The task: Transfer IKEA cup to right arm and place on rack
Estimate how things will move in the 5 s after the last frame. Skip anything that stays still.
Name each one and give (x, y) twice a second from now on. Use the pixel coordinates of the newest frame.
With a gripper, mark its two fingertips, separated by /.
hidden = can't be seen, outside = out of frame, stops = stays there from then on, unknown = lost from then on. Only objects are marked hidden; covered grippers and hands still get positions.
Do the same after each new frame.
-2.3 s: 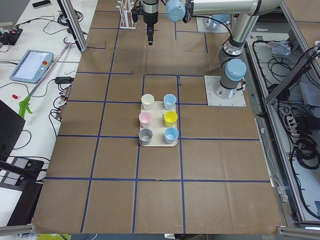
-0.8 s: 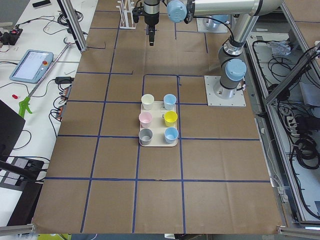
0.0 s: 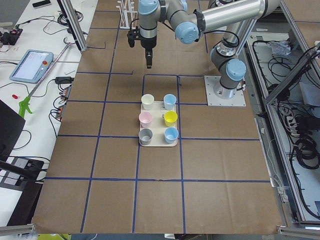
cream cup: (147, 102) (147, 102) (147, 102) (147, 102) (147, 102) (147, 102) (142, 90) (135, 76) (130, 59) (126, 42) (121, 24)
robot's left gripper: (150, 71)/(149, 59) (150, 85)/(150, 73) (148, 95)/(148, 83) (151, 101)/(151, 90) (151, 102)/(151, 91) (150, 99)/(150, 96) (146, 95)/(146, 95) (138, 77)/(138, 77) (134, 50)/(134, 50) (126, 26)/(126, 26) (122, 13)/(123, 12)

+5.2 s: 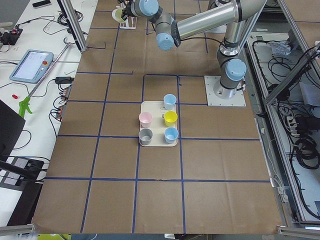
cream cup: (119, 15) (128, 12) (137, 10) (143, 8) stops
robot's left gripper: (124, 11)/(125, 11) (138, 9)/(138, 9) (147, 6)/(147, 6) (149, 5)/(149, 5) stops
robot's right gripper: outside outside/(152, 2) outside/(152, 7) outside/(152, 10) (143, 1)/(150, 12) (140, 3)/(148, 14) (139, 1)/(147, 12) (139, 2)/(147, 13) (139, 4)/(146, 14) stops

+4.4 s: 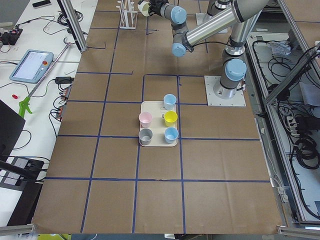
cream cup: (144, 8) (144, 8) (145, 8) hidden hidden hidden hidden hidden (113, 0) (115, 2) (116, 5)
robot's left gripper: (149, 5)/(150, 5) (149, 5)/(149, 4) (144, 9)/(151, 2) (141, 17)/(149, 6) (135, 29)/(140, 16) (135, 41)/(136, 29) (148, 43)/(147, 33) (151, 44)/(150, 33) (158, 56)/(158, 46) (177, 78)/(176, 67) (175, 87)/(174, 75)
robot's right gripper: (139, 6)/(145, 13) (139, 5)/(145, 13) (139, 5)/(144, 13) (136, 2)/(141, 11) outside/(135, 6) outside outside outside outside (111, 1)/outside (113, 4)/outside

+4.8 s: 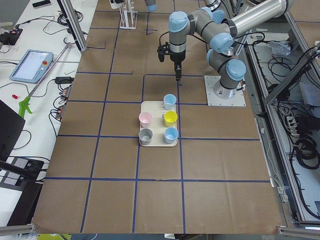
cream cup: (115, 3) (118, 9) (119, 11) stops
light blue cup: (170, 101) (170, 101) (170, 102) (170, 102) (165, 97) (159, 92) (154, 87) (138, 57) (126, 33) (119, 17) (120, 14)
robot's left gripper: (178, 84)/(177, 72) (171, 93)/(170, 81) (171, 97)/(171, 86) (171, 101)/(171, 90) (171, 100)/(171, 93) (170, 98)/(170, 98) (159, 88)/(159, 88) (139, 52)/(139, 52) (129, 24)/(129, 24) (124, 12)/(124, 12) (125, 12)/(126, 11)
robot's right gripper: (112, 3)/outside (113, 4)/outside outside outside outside outside outside outside outside outside outside/(147, 2)

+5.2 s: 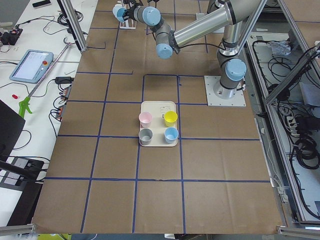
light blue cup: (121, 14) (125, 12) (130, 11) (134, 9) stops
robot's left gripper: (127, 11)/(127, 11) (137, 9)/(137, 9) (141, 7)/(141, 7) (141, 8)/(141, 7) (141, 7)/(142, 7) (141, 7)/(142, 7) (141, 7)/(141, 7) (141, 7)/(142, 7) (141, 7)/(142, 7) (139, 7)/(143, 5) (135, 12)/(145, 5)
robot's right gripper: outside/(147, 2) outside/(148, 4) outside/(147, 7) outside/(145, 9) outside/(141, 10) (130, 0)/(137, 12) (128, 2)/(135, 13) (128, 3)/(135, 14) stops

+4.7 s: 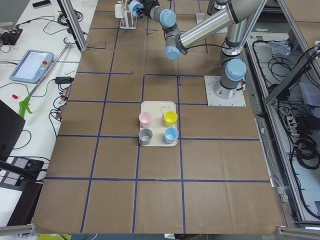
light blue cup: (135, 8) (133, 6) (130, 5) hidden hidden hidden hidden hidden (119, 0) (120, 1) (122, 1)
robot's left gripper: (138, 9)/(144, 5) (134, 15)/(144, 7) (129, 24)/(138, 14) (121, 42)/(126, 30) (134, 49)/(136, 39) (150, 47)/(151, 37) stops
robot's right gripper: (128, 5)/(133, 13) (127, 4)/(132, 12) outside/(126, 6) outside outside outside outside outside outside outside outside

